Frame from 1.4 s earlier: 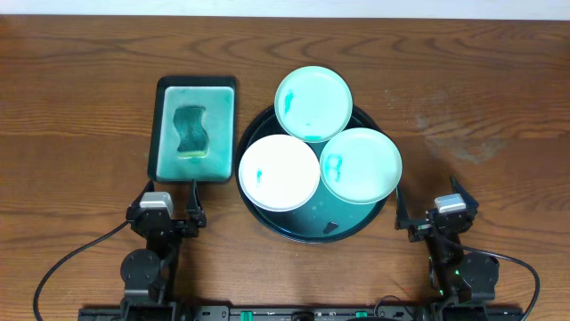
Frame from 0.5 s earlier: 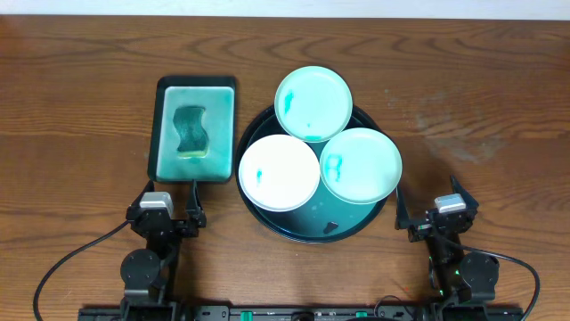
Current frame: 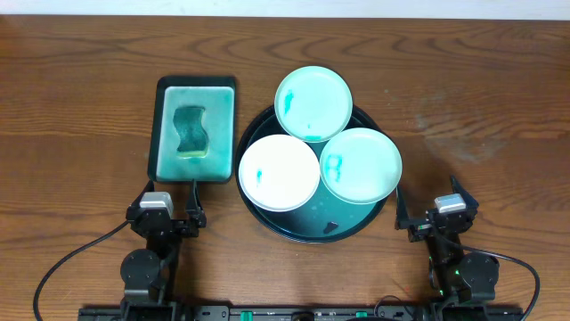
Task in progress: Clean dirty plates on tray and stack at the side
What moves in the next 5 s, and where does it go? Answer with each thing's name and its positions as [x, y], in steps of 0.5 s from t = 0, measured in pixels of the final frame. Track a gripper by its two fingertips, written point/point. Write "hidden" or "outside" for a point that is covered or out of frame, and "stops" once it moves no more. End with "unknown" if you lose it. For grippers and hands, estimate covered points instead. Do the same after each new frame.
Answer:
green and yellow sponge: [191, 131] [191, 131] [191, 131] [191, 131] [191, 131] [191, 131] [192, 131] [191, 129] [187, 116] [182, 96] [183, 100]
robot's left gripper: [154, 177]/[195, 179] [152, 177]/[193, 178] [159, 165]/[204, 178] [168, 101]/[210, 110] [176, 93]/[217, 91] [175, 117]/[208, 106] [183, 125]/[206, 117] [194, 121]/[196, 120] [180, 89]/[183, 88] [179, 81]/[182, 80] [192, 100]/[195, 99]

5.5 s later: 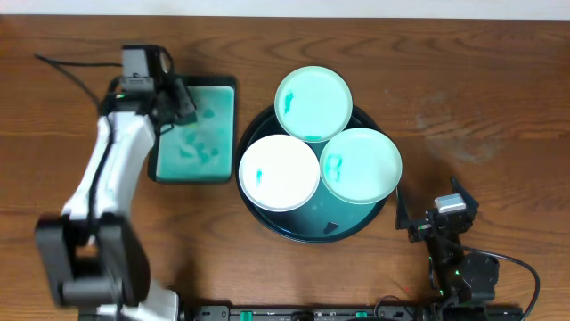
green and yellow sponge: [183, 103] [189, 119] [195, 134] [252, 154] [286, 166] stops
robot's left gripper: [180, 90]/[183, 89] [182, 89]/[184, 88] [196, 121]/[198, 120] [263, 134]/[265, 133] [300, 161]/[302, 160] [281, 157]/[304, 150] [238, 110]/[270, 100] [219, 108]/[252, 99] stops
robot's right gripper: [399, 187]/[449, 178] [399, 187]/[449, 178] [399, 187]/[449, 178] [399, 187]/[449, 178] [399, 187]/[449, 178] [399, 187]/[449, 178] [397, 185]/[447, 172] [410, 160]/[466, 141] [353, 113]/[373, 105] [304, 185]/[329, 185] [301, 192]/[324, 193]

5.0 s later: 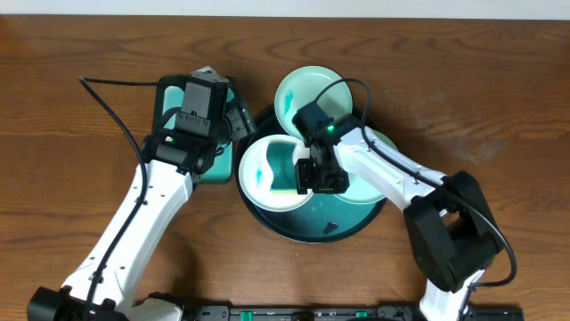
green and yellow sponge: [283, 166] [282, 165] [281, 165] [281, 165] [281, 165] [281, 165] [281, 165] [278, 166] [262, 166] stops
mint green plate: [361, 166] [367, 162] [372, 160] stops
robot's left gripper: [219, 109]/[252, 99] [219, 109]/[252, 99] [219, 114]/[253, 104] [240, 129]/[272, 121] [272, 148]/[298, 145] [281, 149]/[300, 147] [282, 158]/[299, 157] [285, 157]/[287, 157] [262, 162]/[264, 161] [273, 153]/[275, 153] [267, 159]/[268, 159]
robot's right gripper: [301, 192]/[324, 193] [300, 183]/[321, 182] [308, 165]/[328, 163] [314, 165]/[321, 164] [315, 164]/[318, 163] stops

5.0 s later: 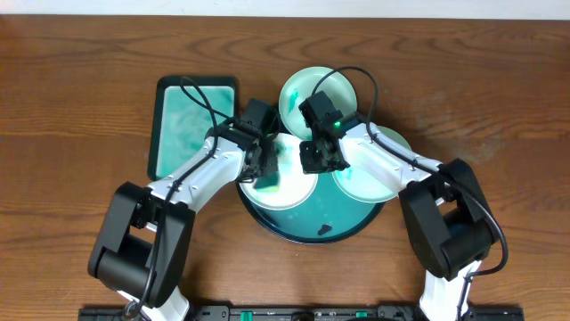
green and yellow sponge: [266, 166] [242, 155] [218, 144] [194, 134] stops
white plate: [278, 172] [281, 165] [285, 157] [289, 150] [292, 131] [296, 119] [317, 109] [384, 94] [445, 93] [446, 99] [445, 100]
robot's left gripper: [267, 159]/[268, 159] [249, 152]/[250, 152] [227, 118]/[229, 117] [188, 117]/[190, 116] stops
robot's right gripper: [315, 165]/[315, 165] [315, 165]/[315, 165] [317, 154]/[317, 154] [314, 126]/[314, 126] [290, 105]/[290, 105] [296, 103]/[296, 103] [328, 95]/[328, 95] [430, 87]/[430, 87] [488, 106]/[488, 106] [477, 111]/[498, 127] [389, 55]/[420, 58]

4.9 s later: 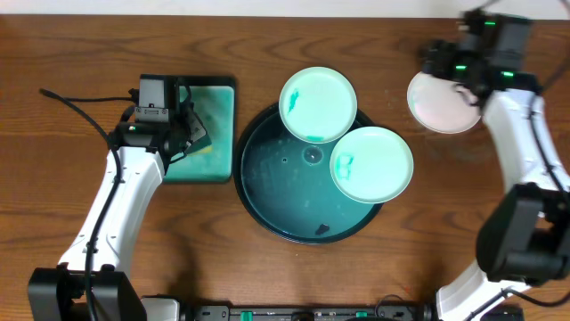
green and yellow sponge: [194, 132] [194, 132] [194, 132] [206, 129] [244, 124] [281, 144] [259, 152] [276, 152] [269, 149] [240, 129] [215, 117]
mint green plate: [318, 105] [318, 105] [313, 108] [301, 135] [290, 152] [283, 152] [282, 152] [281, 152] [281, 152] [282, 150] [291, 132]
robot's left gripper: [188, 117]/[190, 116] [188, 116]/[190, 115] [188, 116]/[190, 115] [200, 114]/[202, 113] [246, 113]/[248, 112] [284, 133]/[286, 133] [254, 145]/[256, 145] [288, 131]/[290, 130] [264, 142]/[266, 141] [240, 115]/[242, 115] [185, 105]/[187, 104]
robot's right gripper: [418, 49]/[447, 56] [347, 88]/[375, 85] [345, 99]/[350, 98] [327, 120]/[327, 120] [324, 140]/[324, 140] [316, 140]/[316, 140] [317, 141]/[317, 141] [315, 142]/[315, 142] [315, 142]/[315, 142] [314, 140]/[314, 140] [332, 98]/[332, 98]

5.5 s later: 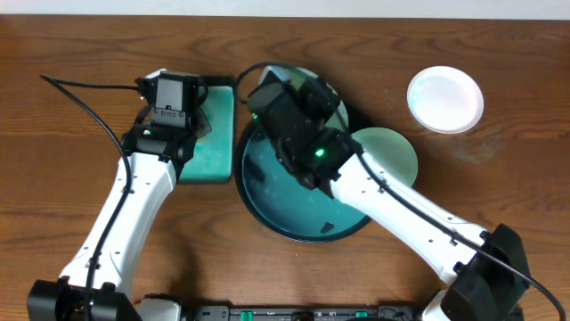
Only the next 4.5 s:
green and yellow sponge: [195, 118] [208, 121] [234, 121] [269, 141] [273, 151] [281, 146] [263, 140] [217, 124] [197, 116] [210, 116]
mint green plate: [304, 105] [305, 123] [298, 148] [291, 151] [289, 149] [289, 147] [289, 148] [301, 124] [303, 109] [302, 123]
robot's left gripper: [182, 106]/[184, 105] [201, 109]/[203, 108] [232, 107]/[233, 107] [276, 125]/[277, 125] [275, 141]/[277, 141] [287, 124]/[288, 124] [274, 139]/[276, 139] [203, 96]/[205, 96] [184, 100]/[186, 100] [207, 102]/[209, 101]
robot's right gripper: [322, 80]/[322, 80] [321, 95]/[321, 95] [331, 124]/[331, 124] [320, 131]/[320, 131] [321, 130]/[321, 130] [322, 131]/[322, 131] [322, 131]/[322, 131] [331, 100]/[331, 100] [320, 79]/[320, 79] [327, 101]/[327, 101]

